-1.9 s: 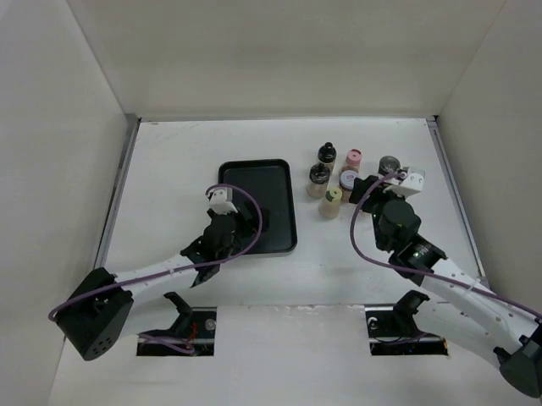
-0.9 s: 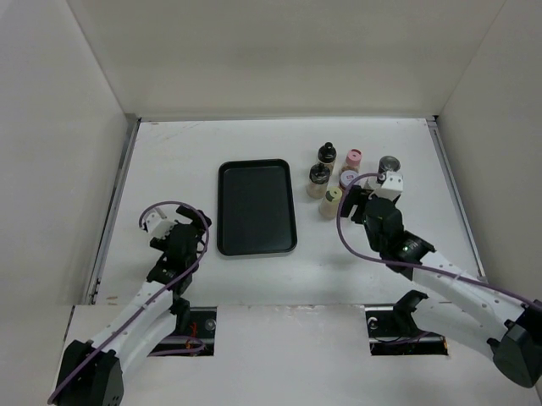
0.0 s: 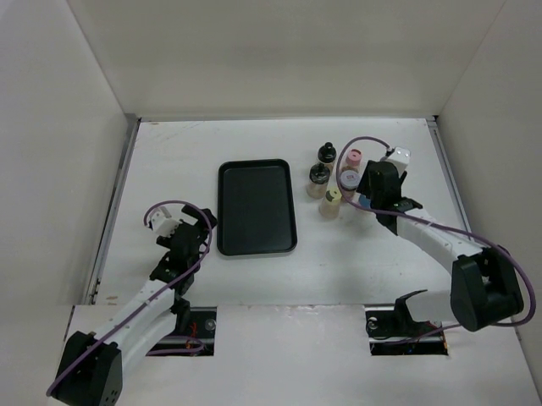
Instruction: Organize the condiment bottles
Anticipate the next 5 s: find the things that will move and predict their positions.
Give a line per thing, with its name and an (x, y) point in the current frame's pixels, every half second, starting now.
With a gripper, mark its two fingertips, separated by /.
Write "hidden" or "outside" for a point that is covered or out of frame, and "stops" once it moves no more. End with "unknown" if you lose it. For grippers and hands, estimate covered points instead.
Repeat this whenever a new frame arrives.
blue-label shaker with silver lid: (368, 195) (325, 168) (272, 162) (233, 168) stops
black-capped bottle of pale seasoning: (318, 181) (318, 181) (318, 181) (318, 181) (318, 181) (318, 181) (318, 181) (315, 180) (292, 162) (262, 168) (253, 169)
robot's right gripper: (366, 180)/(384, 186) (363, 161)/(385, 166) (247, 153)/(266, 148) (224, 163)/(242, 157) (235, 157)/(261, 150) (304, 162)/(328, 161) (309, 176)/(335, 174) (308, 172)/(326, 171) (289, 153)/(310, 150) (251, 162)/(270, 158) (245, 164)/(270, 160)

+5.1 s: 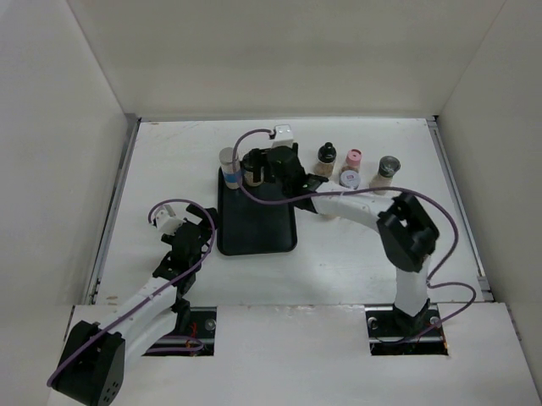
black-capped bottle of brown seasoning: (325, 160) (325, 160) (325, 160) (320, 159) (294, 150) (276, 169) stops
yellow-capped bottle: (330, 203) (330, 203) (330, 203) (330, 203) (330, 203) (330, 203) (330, 203) (330, 203) (326, 201) (294, 192) (247, 191)
robot's right gripper: (255, 165)/(279, 161) (315, 148)/(339, 150) (314, 150)/(338, 151) (317, 151)/(335, 152) (282, 141)/(301, 139) (269, 161)/(287, 157) (276, 159)/(301, 155) (320, 191)/(348, 191) (324, 193)/(342, 193) (288, 178)/(304, 175) (238, 185)/(252, 180)

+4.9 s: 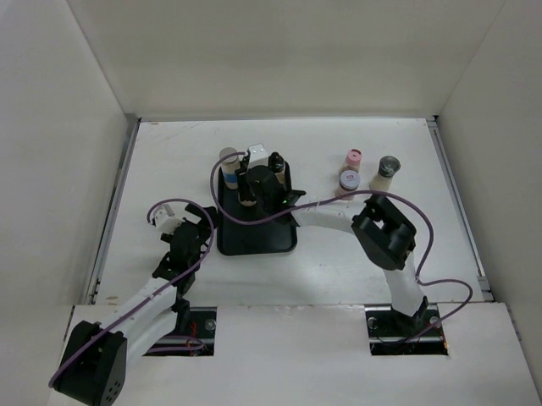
white-lidded sauce jar: (347, 185) (347, 185) (347, 185) (346, 185) (345, 185) hidden (273, 190) (269, 189) stops
robot's right gripper: (240, 184)/(254, 179) (233, 189)/(257, 180) (327, 161)/(347, 164) (336, 182)/(359, 185) (338, 178)/(358, 180) (292, 175)/(313, 172) (264, 185)/(283, 180) (255, 183)/(278, 179) (301, 164)/(323, 165) (376, 156)/(402, 168) (379, 162)/(397, 170)

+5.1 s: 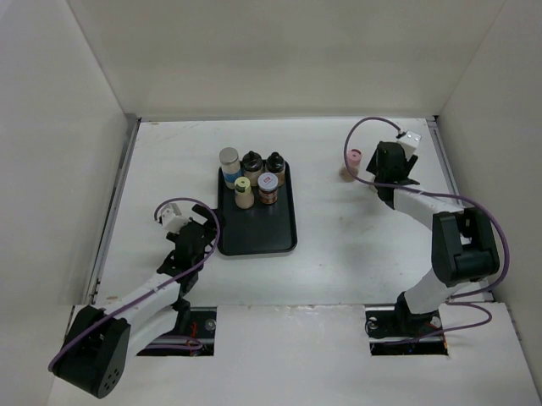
gray-topped salt grinder: (383, 175) (319, 196) (247, 211) (230, 213) stops
pink-capped bottle: (351, 165) (351, 165) (351, 165) (351, 165) (351, 165) (351, 165) (349, 166) (341, 172) (286, 201) (279, 208) (279, 209)
robot's left gripper: (200, 226)/(219, 209) (198, 226)/(216, 208) (187, 231)/(202, 210) (187, 235)/(201, 213) (188, 236)/(202, 214) (189, 237)/(204, 215) (190, 237)/(205, 215) (191, 236)/(206, 215) (186, 231)/(201, 210) (185, 235)/(201, 214) (183, 234)/(200, 213)
robot's right gripper: (379, 162)/(397, 170) (310, 182)/(332, 182) (230, 205)/(249, 197) (212, 208)/(236, 198) (243, 187)/(267, 179) (344, 152)/(371, 158) (347, 150)/(363, 153) (341, 158)/(355, 160) (281, 186)/(296, 183) (270, 194)/(287, 190) (276, 184)/(305, 180)

